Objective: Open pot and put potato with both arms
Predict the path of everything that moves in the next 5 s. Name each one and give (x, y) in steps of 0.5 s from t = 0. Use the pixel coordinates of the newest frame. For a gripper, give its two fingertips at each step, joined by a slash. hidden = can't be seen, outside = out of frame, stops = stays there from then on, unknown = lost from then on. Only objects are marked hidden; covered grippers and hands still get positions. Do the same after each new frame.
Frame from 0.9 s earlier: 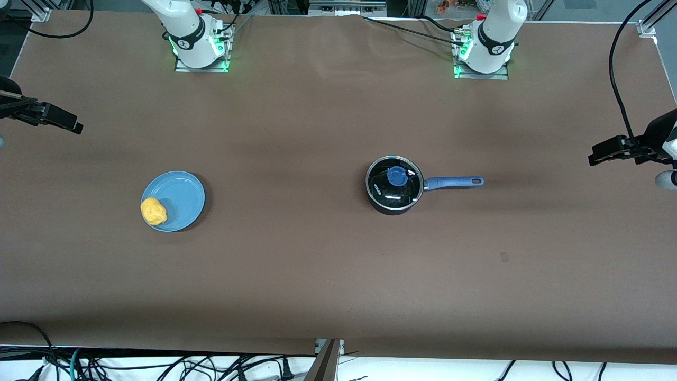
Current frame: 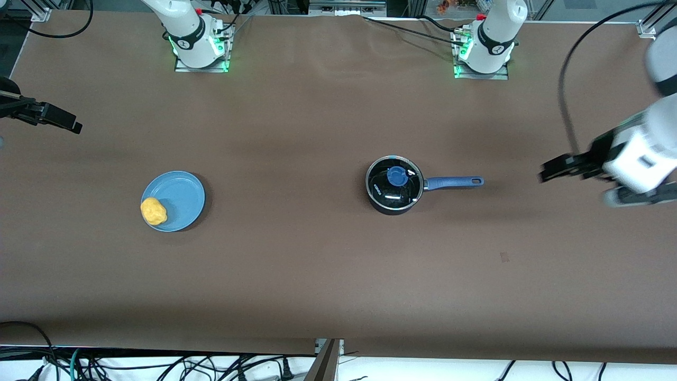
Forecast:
glass pot lid with blue knob: (395, 182) (395, 182) (395, 182) (395, 182) (394, 183) (398, 186) (412, 191) (427, 196) (504, 207) (554, 213) (550, 217)
robot's left gripper: (537, 179)/(574, 176) (440, 209)/(472, 201) (398, 203)/(428, 195) (384, 185)/(413, 180) (381, 177)/(408, 173) (386, 178)/(407, 175) (388, 178)/(407, 176) (421, 190)/(442, 188) (517, 211)/(538, 213) (552, 206)/(572, 208) (548, 212)/(567, 213)
robot's right gripper: (39, 121)/(78, 129) (39, 121)/(78, 129) (39, 121)/(78, 129) (49, 123)/(88, 129) (47, 122)/(87, 129) (46, 122)/(85, 129) (52, 131)/(90, 138) (68, 158)/(106, 157) (118, 209)/(149, 204) (137, 209)/(165, 204) (145, 207)/(163, 204)

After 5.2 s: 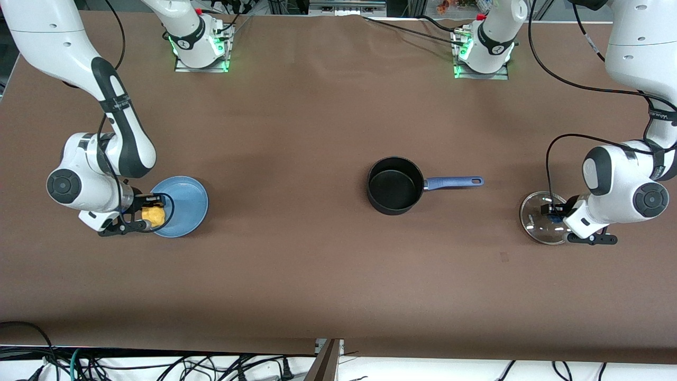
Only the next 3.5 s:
yellow potato: (153, 216) (161, 214) (243, 198) (343, 178) (381, 181) (386, 195) (390, 189) (389, 185)
robot's left gripper: (545, 212)/(565, 212) (553, 210)/(584, 210) (574, 182)/(612, 183) (584, 153)/(626, 154) (573, 148)/(613, 147) (571, 152)/(611, 151) stops
robot's right gripper: (143, 207)/(160, 205) (156, 202)/(173, 203) (238, 184)/(254, 191) (362, 162)/(376, 172) (383, 166)/(396, 176) (377, 169)/(398, 184) (316, 193)/(341, 210) (187, 165)/(222, 177)

